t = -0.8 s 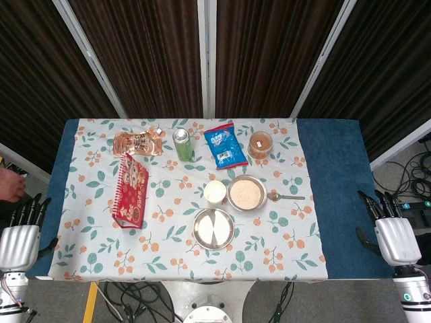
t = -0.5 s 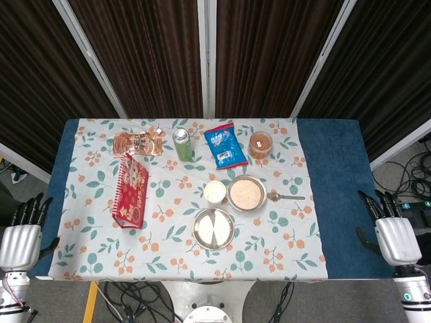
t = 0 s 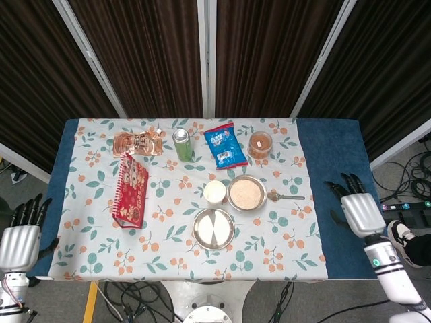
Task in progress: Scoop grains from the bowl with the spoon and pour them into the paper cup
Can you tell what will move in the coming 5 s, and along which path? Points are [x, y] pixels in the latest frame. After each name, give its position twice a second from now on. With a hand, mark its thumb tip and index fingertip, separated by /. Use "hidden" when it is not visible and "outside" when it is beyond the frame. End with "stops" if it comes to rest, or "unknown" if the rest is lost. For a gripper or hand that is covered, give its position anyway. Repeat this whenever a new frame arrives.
metal spoon: [285, 196] [285, 196] [285, 196] [285, 196] [285, 196] [286, 196] [283, 190] [267, 187] [254, 186] [249, 185] [256, 187]
left robot hand: [58, 239]/[51, 199] [59, 241]/[52, 200] [59, 241]/[52, 201] [59, 241]/[52, 201] [58, 242]/[51, 202] [56, 242]/[50, 202] [55, 242]/[48, 201] stops
right robot hand: [331, 211]/[325, 182] [306, 204]/[301, 186] [294, 201]/[290, 189] [293, 201]/[289, 190] [292, 200]/[289, 192] [292, 199]/[290, 192] [288, 192]/[284, 183] [270, 188]/[264, 178] [256, 185]/[249, 176] [252, 184]/[244, 176] [261, 187]/[254, 178]

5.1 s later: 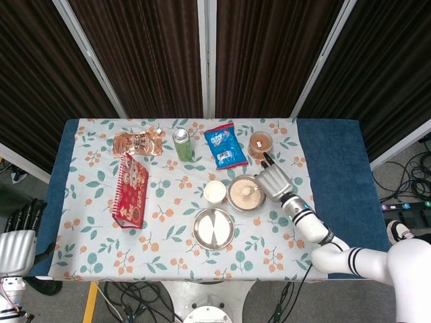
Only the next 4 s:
metal spoon: [259, 187] [254, 181] [230, 180] [222, 180] [220, 178] [220, 179] [224, 183] [220, 218] [216, 227]
right robot hand: [263, 188]/[257, 178] [259, 182]/[253, 171] [235, 180]/[228, 171] [226, 179]/[213, 174] [225, 176]/[216, 171] [224, 175]/[217, 171] [226, 179]/[215, 176] [223, 215]/[213, 208] [218, 227]/[208, 220]

